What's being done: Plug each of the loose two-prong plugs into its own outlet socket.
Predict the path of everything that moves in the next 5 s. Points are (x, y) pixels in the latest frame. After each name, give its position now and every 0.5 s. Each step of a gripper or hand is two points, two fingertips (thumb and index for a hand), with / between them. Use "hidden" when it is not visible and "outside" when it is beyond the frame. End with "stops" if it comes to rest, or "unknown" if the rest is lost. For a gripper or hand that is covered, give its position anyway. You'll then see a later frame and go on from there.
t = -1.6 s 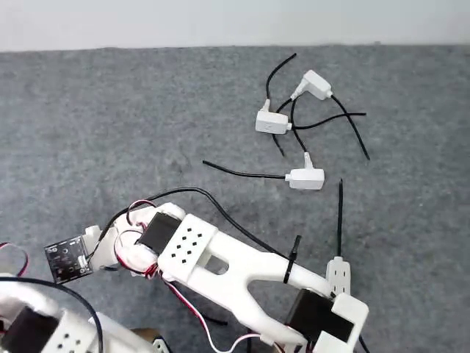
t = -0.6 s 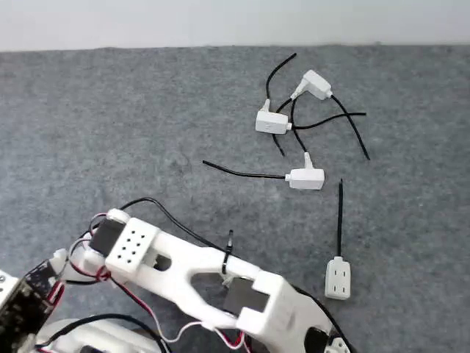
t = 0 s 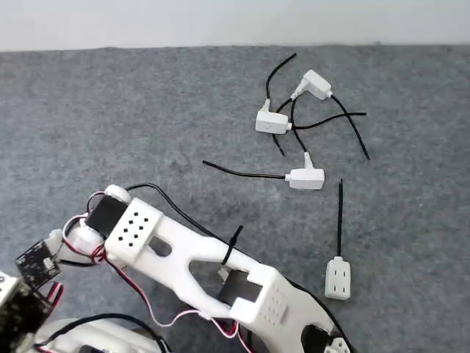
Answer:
white two-prong plug with black cord: (100, 262) (92, 269) (86, 273) (92, 262) (98, 251) (107, 238) (138, 212) (172, 187) (163, 189) (140, 203) (131, 223)
right gripper: (140, 260)/(137, 250) (130, 260)/(126, 250) (124, 258)/(119, 249) (131, 249)/(127, 240) (139, 241)/(135, 231) (149, 231)/(147, 221) (181, 213)/(179, 203) (214, 196)/(214, 186) (205, 198)/(205, 187) (183, 208)/(183, 197) (173, 223)/(171, 212)

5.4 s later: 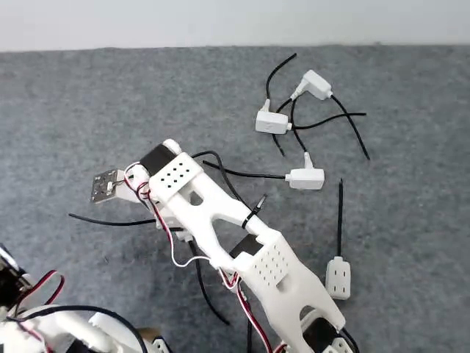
white two-prong plug with black cord: (129, 220) (138, 217) (138, 217) (138, 217) (138, 217) (138, 217) (138, 217) hidden hidden (189, 200) (188, 207)
white outlet socket with black cord: (196, 259) (196, 259) (196, 259) (196, 259) (196, 259) (196, 259) (196, 259) hidden hidden (195, 261) (198, 248)
left gripper: outside (0, 200)/(14, 176) (34, 179)/(72, 172) (60, 180)/(95, 176) (87, 180)/(119, 181) (92, 180)/(124, 182) (93, 178)/(125, 181) (89, 176)/(120, 178) (90, 178)/(121, 179) (97, 182)/(127, 183) (94, 178)/(124, 179)
right gripper: (170, 223)/(169, 208) (170, 168)/(187, 146) (266, 206)/(292, 180) (279, 217)/(306, 196) (293, 227)/(319, 211) (297, 246)/(323, 231) (298, 254)/(324, 240) stops
human hand: outside outside outside outside outside outside (182, 228)/(182, 201) (171, 221)/(170, 198) (168, 220)/(167, 199) (177, 225)/(177, 205) (184, 221)/(184, 198)

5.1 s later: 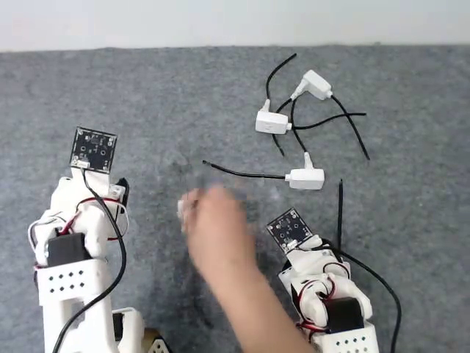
white two-prong plug with black cord: (188, 209) (255, 101) stops
white outlet socket with black cord: (198, 244) (223, 66) stops
white two-prong plug with black cord: hidden hidden (244, 315) (244, 315) (244, 315) (244, 315) (244, 315) (244, 315) (244, 315) (221, 274) (199, 230)
left gripper: (93, 177)/(123, 178) (93, 176)/(123, 177) (95, 179)/(126, 181) (93, 188)/(118, 190) (90, 216)/(116, 218) (98, 221)/(126, 221) (99, 225)/(133, 221) (95, 227)/(139, 219) stops
human hand: (186, 219)/(186, 196) (187, 219)/(184, 193) outside outside outside outside outside outside (207, 333)/(213, 306) (193, 293)/(201, 256) (254, 265)/(253, 229)

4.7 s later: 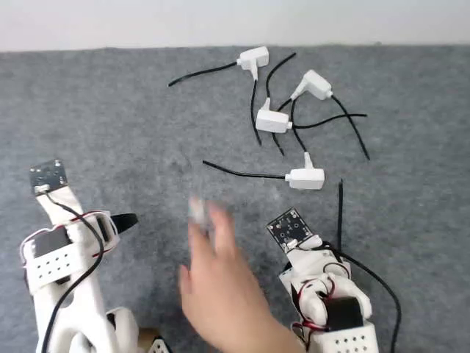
white two-prong plug with black cord: (206, 247) (195, 219) (190, 208) stops
white outlet socket with black cord: (339, 246) (339, 246) (357, 191) (214, 153) (114, 181) (102, 188) stops
left gripper: (95, 227)/(138, 218) (95, 227)/(138, 218) (95, 227)/(138, 218) (95, 227)/(138, 218) (95, 227)/(138, 218) (88, 229)/(131, 219) (69, 213)/(112, 197) (79, 220)/(129, 201) (82, 218)/(132, 198) (74, 217)/(123, 195) (73, 218)/(122, 195)
right gripper: (297, 254)/(325, 240) (298, 254)/(326, 242) (298, 254)/(326, 242) (297, 254)/(325, 241) (297, 254)/(325, 241) (290, 257)/(316, 241) (300, 231)/(342, 202) (250, 186)/(288, 159) (188, 189)/(222, 164) (170, 184)/(204, 161) (181, 180)/(210, 162)
human hand: (183, 267)/(192, 223) (301, 263)/(294, 233) (347, 221)/(354, 185) (211, 207)/(227, 120) outside outside outside outside outside outside outside

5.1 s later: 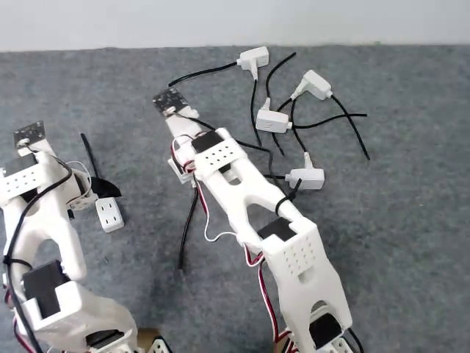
white two-prong plug with black cord: (190, 208) (190, 209) (188, 212) (191, 219) (199, 223) (219, 248) (241, 278) (260, 301) (261, 298) (261, 299) (262, 304)
left gripper: (73, 218)/(122, 196) (73, 218)/(121, 196) (73, 218)/(121, 196) (73, 218)/(122, 196) (66, 180)/(124, 160) (85, 179)/(145, 184) (110, 190)/(170, 225) (132, 198)/(191, 257) (138, 197)/(197, 256) stops
right gripper: (184, 179)/(211, 163) (184, 177)/(203, 167) (184, 177)/(196, 171) (184, 182)/(195, 177) (183, 177)/(194, 171) (197, 200)/(207, 192) (215, 231)/(223, 221) (229, 255)/(236, 243) (229, 250)/(237, 238) (230, 250)/(238, 238) (229, 257)/(236, 246)

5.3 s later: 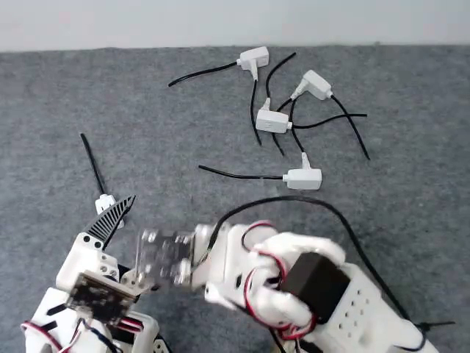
white two-prong plug with black cord: (263, 307) (275, 302) (283, 313) (276, 307) (269, 301) (271, 303) (275, 307) (275, 308) (272, 306) (264, 304) (226, 273)
left gripper: (136, 195)/(194, 253) (133, 191)/(189, 244) (141, 194)/(192, 241) (131, 195)/(187, 242) (122, 196)/(182, 243) (125, 195)/(184, 242) (132, 194)/(187, 240) (139, 194)/(190, 242) (145, 195)/(193, 245) (122, 185)/(182, 220) (58, 198)/(123, 205)
right gripper: (228, 262)/(235, 250) (236, 249)/(246, 237) (236, 250)/(246, 237) (233, 248)/(243, 236) (230, 247)/(240, 235) (232, 247)/(241, 235) (234, 248)/(244, 235) (234, 248)/(243, 234) (232, 246)/(241, 233) (227, 247)/(236, 234) (198, 222)/(208, 211)

